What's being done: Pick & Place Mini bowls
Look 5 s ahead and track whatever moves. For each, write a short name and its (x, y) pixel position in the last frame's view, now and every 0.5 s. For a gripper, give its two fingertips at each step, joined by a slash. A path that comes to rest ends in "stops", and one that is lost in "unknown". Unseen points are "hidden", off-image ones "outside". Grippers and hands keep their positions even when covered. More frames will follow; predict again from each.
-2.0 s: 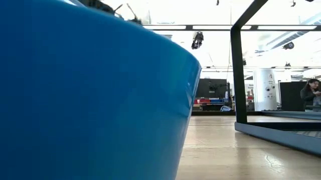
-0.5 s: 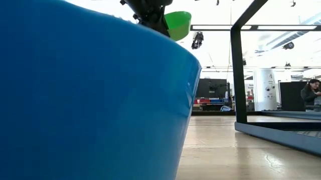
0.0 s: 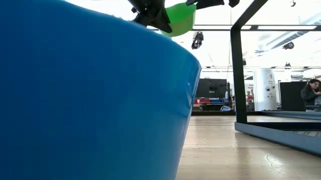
bright green plastic bowl: (177, 20) (177, 15) (178, 15) (179, 17) (194, 18) (240, 6) (301, 0) hidden hidden hidden hidden
robot's left gripper: (170, 30)/(170, 30) (170, 26)/(170, 26) (171, 24)/(171, 26) (174, 21)/(172, 26) (173, 15)/(173, 20) (163, 16)/(166, 18) (158, 34)/(161, 34) (159, 35)/(161, 35) (168, 32)/(168, 29) (169, 27)/(168, 22) (169, 27)/(168, 23)
robot's right gripper: (187, 6)/(194, 9) (186, 10)/(189, 12) (187, 11)/(187, 11) (187, 13)/(187, 13) (200, 19)/(200, 19) (234, 16)/(234, 16) outside outside outside outside outside

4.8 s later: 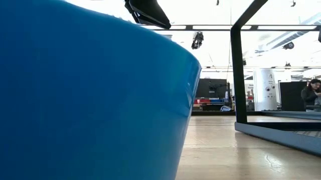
blue plastic bowl: (88, 98) (88, 98) (88, 98) (88, 98) (88, 98) (88, 98) (88, 98) (75, 69) (63, 40) (137, 10) (159, 9)
robot's left gripper: (169, 27)/(168, 23) (169, 27)/(168, 23) (168, 26)/(168, 22) (152, 11)/(149, 6) (119, 1)/outside (95, 34)/(86, 24) (94, 63)/(84, 51) (81, 110)/(69, 104) (92, 67)/(91, 67) (135, 20)/(135, 20) (152, 12)/(152, 12)

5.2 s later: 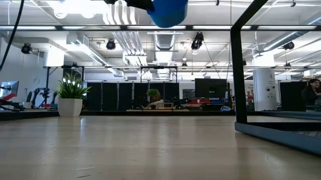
blue plastic bowl: (168, 9) (178, 11) (185, 8) (188, 6) (201, 5) (228, 5) (254, 5) (297, 14) (317, 39) (320, 56) hidden
robot's left gripper: (152, 9)/(152, 9) (162, 11)/(162, 11) (169, 5)/(169, 5) outside outside outside outside outside outside stops
robot's right gripper: outside outside outside outside/(201, 1) (200, 0)/(201, 0) (206, 2)/(206, 2) (235, 10)/(235, 10) (283, 20)/(283, 20) outside outside outside

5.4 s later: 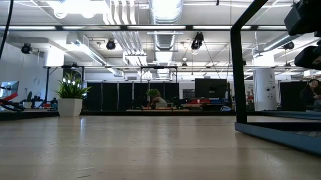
robot's left gripper: outside outside outside (79, 15)/(79, 15) outside outside outside outside outside outside outside

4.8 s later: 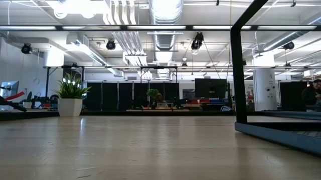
olive green ceramic bowl: hidden hidden hidden hidden hidden hidden hidden hidden (62, 81) (91, 87) (127, 95)
robot's left gripper: outside outside outside outside outside outside outside outside (31, 66)/(31, 66) (105, 79)/(105, 79) (149, 86)/(149, 86)

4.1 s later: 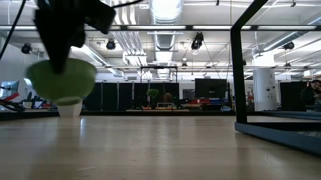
olive green ceramic bowl: (62, 81) (98, 89) (135, 96) (171, 104) (172, 105) (173, 106) (177, 109) stops
robot's left gripper: (54, 71)/(54, 71) (119, 80)/(119, 80) (154, 89)/(154, 89) (165, 101)/(165, 101) (165, 102)/(165, 102) (167, 106)/(167, 106) (169, 105)/(168, 106) (176, 101)/(175, 102) (187, 78)/(187, 78) (180, 39)/(180, 38) (162, 5)/(163, 4)

